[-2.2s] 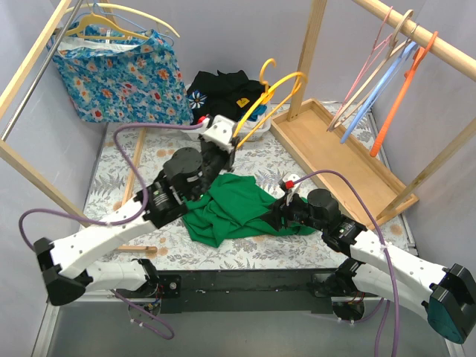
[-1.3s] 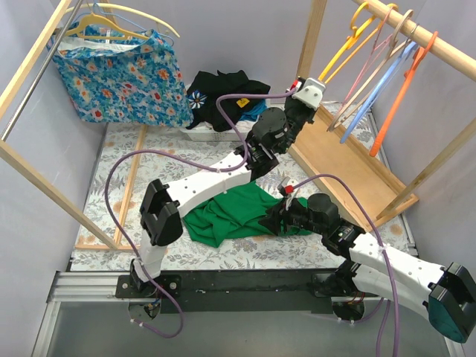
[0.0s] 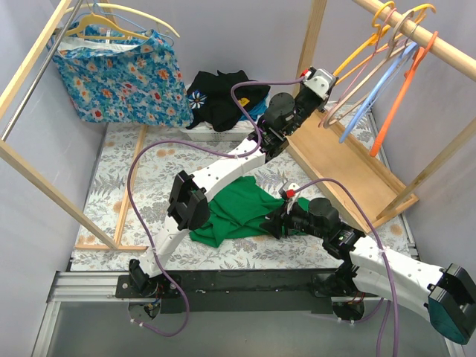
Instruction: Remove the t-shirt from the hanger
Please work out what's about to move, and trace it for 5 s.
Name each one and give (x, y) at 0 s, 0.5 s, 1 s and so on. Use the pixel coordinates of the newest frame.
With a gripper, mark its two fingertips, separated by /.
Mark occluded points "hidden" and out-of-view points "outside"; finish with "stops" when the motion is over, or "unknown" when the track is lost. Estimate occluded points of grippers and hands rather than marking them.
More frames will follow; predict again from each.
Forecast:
yellow plastic hanger: (378, 43) (382, 43) (385, 42) (380, 48) (369, 56) (364, 63) (367, 65) (369, 64) (369, 64) (366, 65) (362, 64)
green t-shirt: (239, 210) (239, 210) (239, 210) (239, 210) (239, 210) (239, 210) (239, 210) (236, 208) (227, 200) (227, 149) (224, 93)
robot's left gripper: (335, 75)/(338, 78) (337, 77)/(340, 79) (339, 77)/(342, 79) (340, 79)/(347, 85) (329, 80)/(350, 102) (306, 81)/(331, 107) (254, 140)/(281, 157) (166, 158)/(198, 155) (167, 179)/(199, 177) (158, 181)/(190, 175) (159, 182)/(190, 176)
robot's right gripper: (259, 224)/(266, 215) (259, 223)/(266, 215) (260, 223)/(266, 214) (260, 223)/(267, 215) (261, 224)/(267, 215) (261, 225)/(270, 214) (256, 218)/(270, 205) (242, 222)/(254, 207) (233, 200)/(233, 200) (250, 168)/(250, 168) (242, 72)/(242, 72)

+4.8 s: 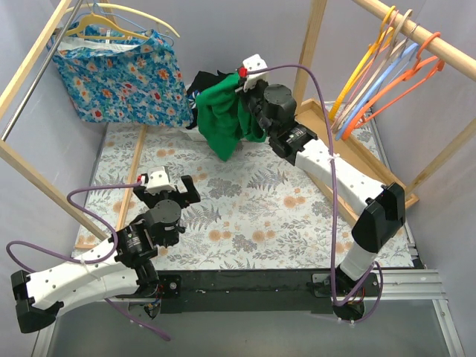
yellow plastic hanger: (364, 64) (361, 63) (359, 62) (357, 61) (356, 60) stops
green t-shirt: (228, 114) (223, 81) (229, 93) (227, 99) (229, 100) stops
robot's left gripper: (159, 182)/(190, 176) (163, 184)/(194, 179) (170, 185)/(201, 182) (169, 185)/(199, 181) (169, 187)/(199, 183) (168, 187)/(198, 183) (169, 188)/(198, 184) (169, 188)/(199, 184) (171, 189)/(200, 184) (172, 189)/(202, 185) (175, 190)/(204, 187)
robot's right gripper: (241, 80)/(241, 80) (240, 31)/(240, 31) (246, 63)/(246, 63) (234, 89)/(234, 89) (228, 98)/(240, 96) (236, 109)/(249, 106) (241, 115)/(255, 111) (240, 90)/(253, 87) (229, 96)/(240, 93) stops

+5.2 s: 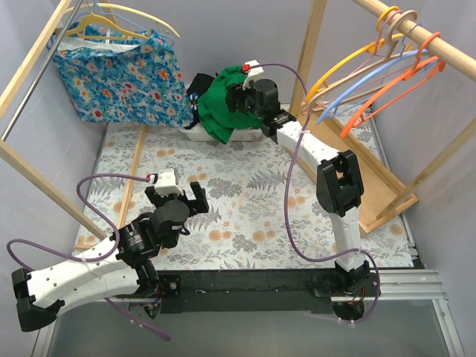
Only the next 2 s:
yellow plastic hanger: (353, 59) (354, 60) (356, 60) (367, 65) (370, 67)
pink wire hanger: (359, 69) (360, 69) (362, 70) (370, 72) (372, 73)
beige hanger: (367, 71) (367, 71) (374, 74) (378, 75) (382, 75)
light blue plastic hanger: (373, 81) (372, 80) (377, 84) (383, 86) (391, 90)
robot's right gripper: (226, 99)/(241, 93) (230, 113)/(246, 109) (243, 158)/(259, 149) (265, 191)/(281, 182) (269, 197)/(285, 188)

